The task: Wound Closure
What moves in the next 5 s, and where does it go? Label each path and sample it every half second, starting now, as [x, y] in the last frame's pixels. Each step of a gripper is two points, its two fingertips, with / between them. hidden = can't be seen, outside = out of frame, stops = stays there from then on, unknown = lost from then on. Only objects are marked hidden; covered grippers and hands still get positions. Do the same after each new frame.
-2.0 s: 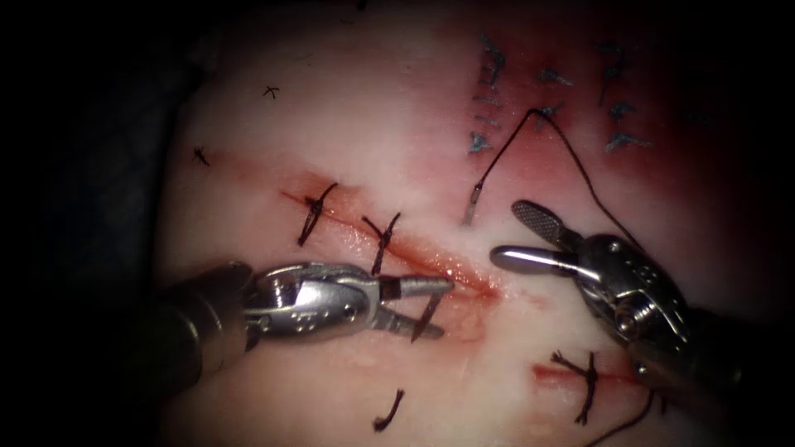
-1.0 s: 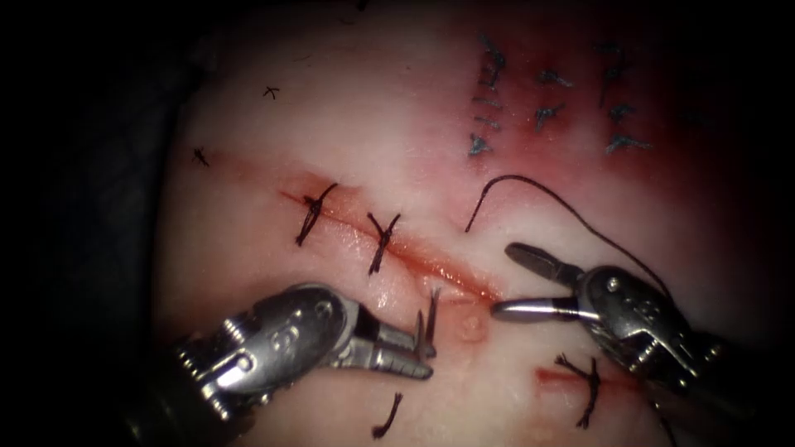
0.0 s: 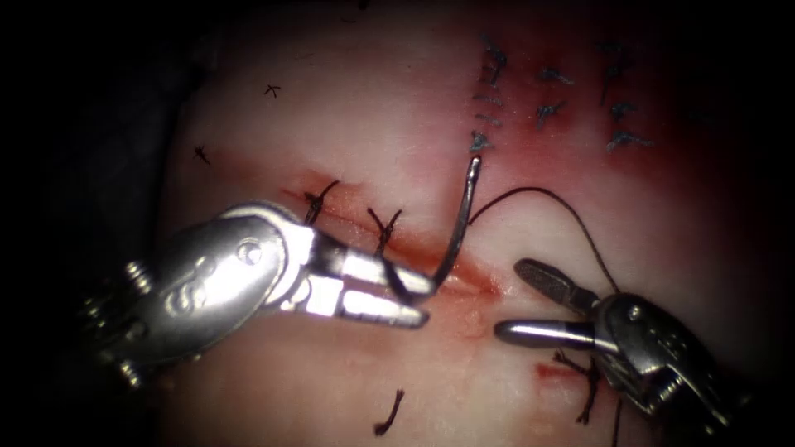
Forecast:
curved metal suture needle: [445, 241] [457, 172] [452, 232] [450, 264] [459, 268] [465, 273] [475, 275] [487, 275] [492, 281] [490, 277] [480, 246]
black suture thread: [547, 217] [525, 226] [518, 234] stops
left gripper: [435, 287]/[429, 319] [454, 224]/[449, 257] [451, 290]/[446, 314] [451, 326]/[447, 344] [462, 329]/[458, 349] [469, 335]/[465, 355] [440, 305]/[443, 348] [417, 284]/[418, 313] [442, 277]/[440, 285] [440, 265]/[437, 275] [421, 267]/[415, 283]
right gripper: [515, 264]/[494, 329] [509, 278]/[503, 307] [512, 269]/[503, 291] [488, 254]/[475, 273] [461, 246]/[446, 262] [449, 240]/[435, 255] [456, 233]/[446, 245] [470, 218]/[464, 232] [474, 212]/[468, 232] [474, 202]/[466, 223] [476, 166]/[465, 187]

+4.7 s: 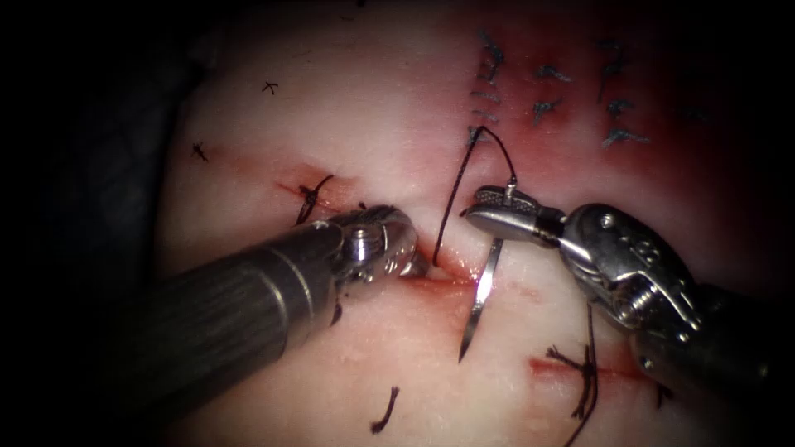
curved metal suture needle: [489, 271] [473, 230] [461, 235] [454, 246] [451, 252] [450, 250] [451, 251] [437, 259] [430, 262] [425, 269] [414, 282]
black suture thread: [515, 232] [513, 233] [512, 236] [513, 238] [512, 239] [510, 235] [511, 232] [505, 232] [501, 231] [497, 234] [486, 241]
left gripper: [426, 261]/[422, 272] [417, 271]/[410, 291] [418, 268]/[409, 293] [426, 236]/[414, 283] [398, 288]/[388, 348] [403, 342]/[400, 393] [421, 336]/[421, 386] [411, 344]/[410, 393] [403, 341]/[402, 390] [397, 343]/[398, 390] [389, 344]/[390, 390]
right gripper: [476, 194]/[465, 215] [477, 148]/[465, 169] [471, 160]/[454, 181] [462, 175]/[446, 195] [456, 182]/[441, 202] [447, 176]/[434, 196] [447, 171]/[435, 191] [436, 176]/[424, 195] [428, 175]/[418, 194] [421, 182]/[411, 202] [406, 197]/[395, 216]

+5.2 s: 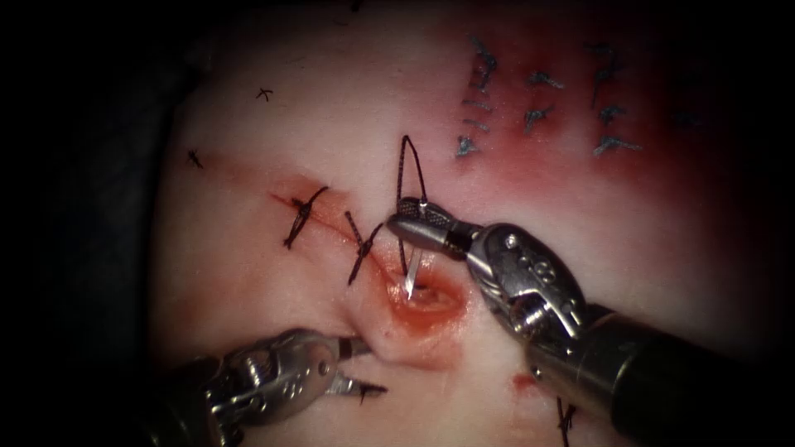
curved metal suture needle: [409, 287] [405, 296] [386, 329] [401, 309] [426, 276] [431, 271] [437, 266] [434, 278] [424, 315] [390, 379] [333, 423]
black suture thread: [481, 245] [474, 249] [468, 253] [483, 246] [502, 236] [505, 236] [508, 236] [511, 239] [515, 253] [518, 260] [514, 275]
left gripper: [385, 344]/[386, 390] [382, 346]/[385, 392] [381, 341]/[384, 386] [374, 350]/[370, 394] [365, 363]/[353, 406] [397, 332]/[384, 381] [428, 302]/[415, 356] [439, 316]/[431, 351] [434, 353]/[431, 375] [405, 412]/[400, 432] outside
right gripper: [399, 204]/[388, 222] [396, 215]/[384, 233] [376, 259]/[365, 278] [395, 246]/[377, 274] [425, 216]/[399, 256] [453, 215]/[429, 255] [482, 214]/[459, 255] [490, 216]/[469, 262] [487, 233]/[471, 289] [472, 269]/[462, 336] [435, 287]/[424, 359]

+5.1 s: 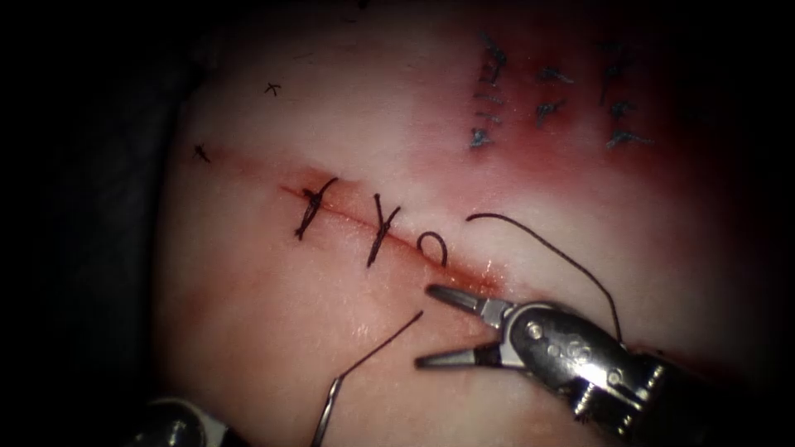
curved metal suture needle: [320, 431] [317, 429] [313, 426] [278, 388] [214, 342] [152, 279] [116, 240] [123, 242] [137, 240] [142, 227] [128, 204]
black suture thread: [513, 278] [512, 278] [511, 277] [492, 288] [427, 317] [400, 292] [391, 270] [379, 271] [349, 265] [320, 255] [310, 238]
left gripper: outside outside outside outside [207, 405]/[209, 436] [159, 333]/[162, 363] [123, 282]/[127, 313] [129, 286]/[135, 317] [144, 285]/[152, 314] [150, 273]/[160, 301] [138, 248]/[150, 276]
right gripper: [426, 289]/[415, 363] [418, 301]/[411, 345] [409, 312]/[407, 328] [404, 361]/[403, 372] outside outside [423, 307]/[408, 383] [404, 308]/[394, 366] [362, 377]/[355, 407] [343, 428]/[336, 442] [388, 368]/[381, 412]

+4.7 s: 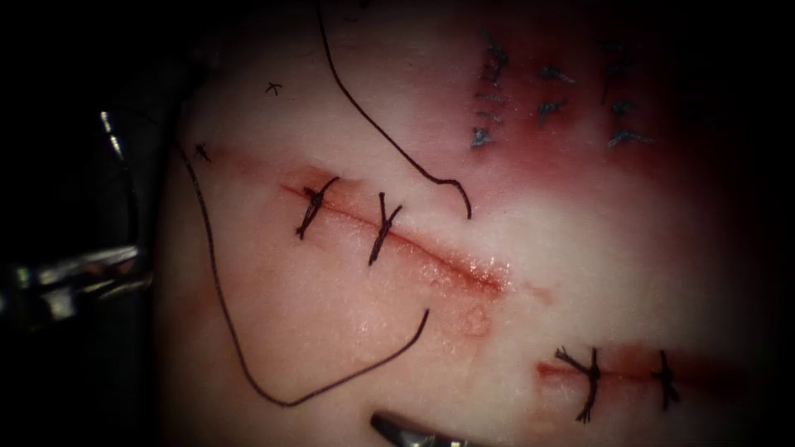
black suture thread: [312, 242] [309, 235] [310, 234] [312, 234] [311, 233] [309, 233] [308, 231] [317, 254] [326, 276] [314, 295] [293, 305]
right gripper: [373, 418]/[363, 445] [398, 334]/[394, 389] [407, 331]/[407, 366] outside outside [399, 323]/[395, 375] [401, 317]/[400, 333] [381, 359]/[381, 375] [362, 401]/[363, 417] outside outside

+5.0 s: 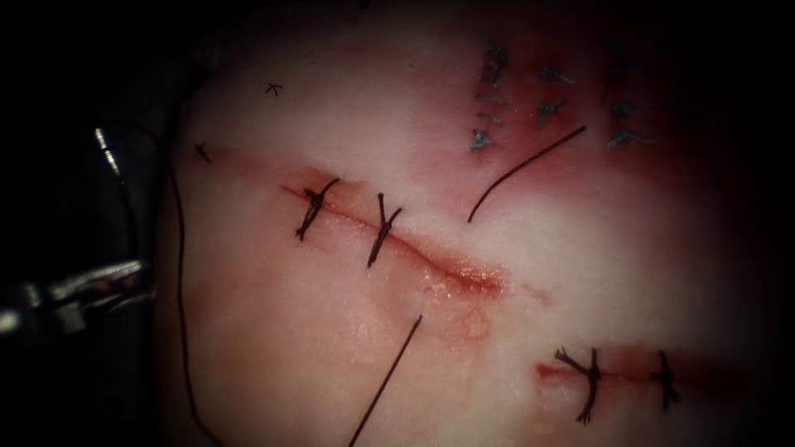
curved metal suture needle: [124, 220] [124, 220] [122, 221] [89, 155] [110, 179] [117, 199] [118, 206] [119, 210] [121, 213] [200, 155] [356, 113]
black suture thread: [293, 305] [281, 313] [265, 317] [242, 304] [248, 308] [251, 314] [251, 316] [250, 317] [249, 318] [271, 307] [295, 237]
left gripper: [142, 264]/[154, 292] [142, 264]/[154, 292] [138, 266]/[150, 293] [107, 194]/[119, 221] [125, 219]/[137, 246] [133, 241]/[146, 265] [135, 247]/[149, 272] [138, 251]/[151, 277] [141, 255]/[154, 281] [231, 190]/[241, 216] [352, 116]/[364, 152]
right gripper: outside outside outside [528, 410]/[455, 426] [553, 220]/[499, 280] [532, 156]/[497, 180] [488, 164]/[477, 178] [474, 166]/[463, 180] [459, 167]/[450, 182] [479, 139]/[437, 191] [577, 204]/[523, 275]

